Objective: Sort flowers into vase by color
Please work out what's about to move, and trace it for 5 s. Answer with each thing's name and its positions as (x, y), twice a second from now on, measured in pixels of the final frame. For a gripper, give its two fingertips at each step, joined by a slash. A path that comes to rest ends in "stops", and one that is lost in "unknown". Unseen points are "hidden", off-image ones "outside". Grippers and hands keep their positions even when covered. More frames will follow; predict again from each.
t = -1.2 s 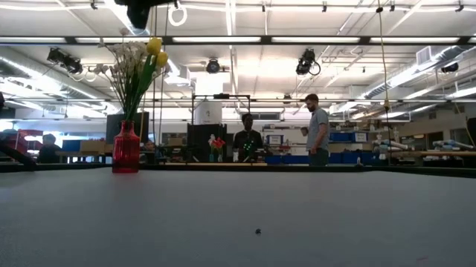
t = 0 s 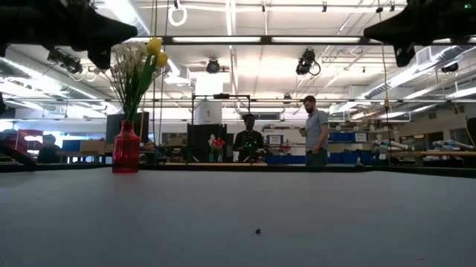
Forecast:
robot's left gripper: (137, 29)/(137, 29) (134, 52)/(134, 52) (127, 55)/(127, 55) (125, 63)/(125, 62) (120, 64)/(120, 64) (112, 57)/(112, 57) (112, 61)/(112, 60) stops
robot's right gripper: (361, 36)/(361, 36) (360, 67)/(360, 67) (361, 69)/(361, 69) (362, 69)/(362, 69) (364, 66)/(364, 66) (369, 70)/(369, 71) stops

